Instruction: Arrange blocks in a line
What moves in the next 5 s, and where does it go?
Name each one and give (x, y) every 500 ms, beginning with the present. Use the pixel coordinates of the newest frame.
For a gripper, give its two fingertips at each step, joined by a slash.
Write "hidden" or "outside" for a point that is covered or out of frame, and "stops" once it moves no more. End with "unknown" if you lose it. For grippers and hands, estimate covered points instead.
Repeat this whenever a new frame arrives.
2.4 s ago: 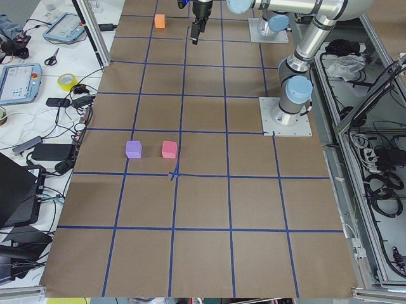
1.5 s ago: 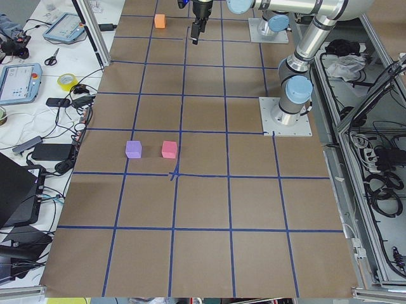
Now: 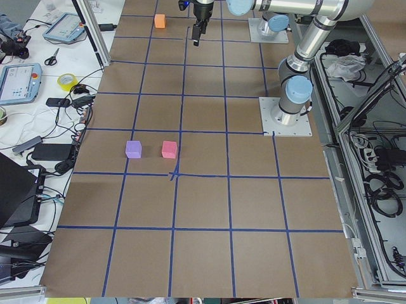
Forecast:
robot's right gripper: outside outside outside (175, 1)/outside (166, 11)/(165, 3) (162, 18)/(161, 10) (160, 20)/(159, 12) (160, 23)/(159, 14) (161, 24)/(160, 16) (158, 23)/(158, 18) (155, 24)/(156, 20)

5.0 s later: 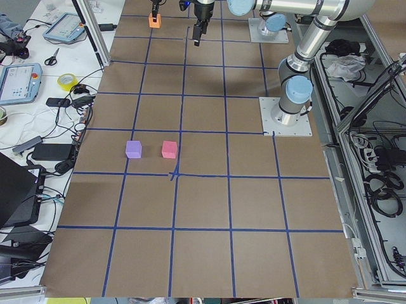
orange block: (155, 20) (155, 36) (155, 49) (156, 59) (156, 61) (157, 63) stops
robot's left gripper: (197, 47)/(203, 35) (197, 47)/(203, 35) (197, 47)/(203, 35) (197, 47)/(203, 35) (197, 47)/(203, 35) (197, 47)/(203, 35) (196, 46)/(202, 35) (185, 43)/(191, 32) (171, 43)/(176, 31) (165, 49)/(169, 37) (162, 58)/(165, 46)
robot's right gripper: (155, 24)/(156, 19) (155, 39)/(157, 34) (156, 54)/(156, 49) (156, 63)/(156, 57) (158, 66)/(158, 60) (158, 67)/(158, 59) (157, 60)/(158, 50) (160, 27)/(161, 18) outside outside outside

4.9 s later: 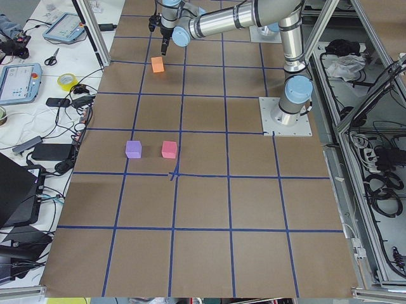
orange block: (157, 65) (157, 65) (154, 64) (150, 64) (147, 74) (145, 101) (143, 127) (144, 140) (147, 143) (150, 147) (151, 148)
purple block: (133, 149) (133, 149) (133, 149) (133, 149) (133, 149) (133, 149) (133, 149) (132, 152) (131, 156) (129, 159) (128, 161)
robot's left gripper: (164, 56)/(167, 44) (159, 62)/(162, 51) (159, 68)/(161, 58) (156, 67)/(157, 60) (147, 74)/(148, 67) (142, 100)/(144, 93) (143, 133)/(147, 124) (146, 150)/(149, 142) (150, 155)/(153, 146) (151, 152)/(153, 143) (154, 152)/(157, 143)

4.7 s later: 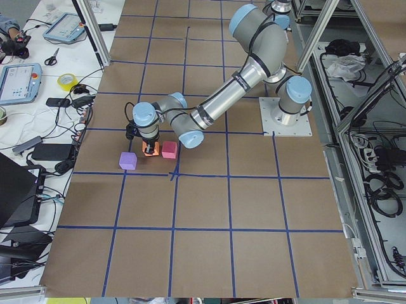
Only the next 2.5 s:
robot's left gripper: (153, 152)/(155, 143) (154, 152)/(157, 143) (153, 156)/(159, 142) (153, 140)/(161, 125) (159, 102)/(166, 88) (168, 67)/(174, 55)

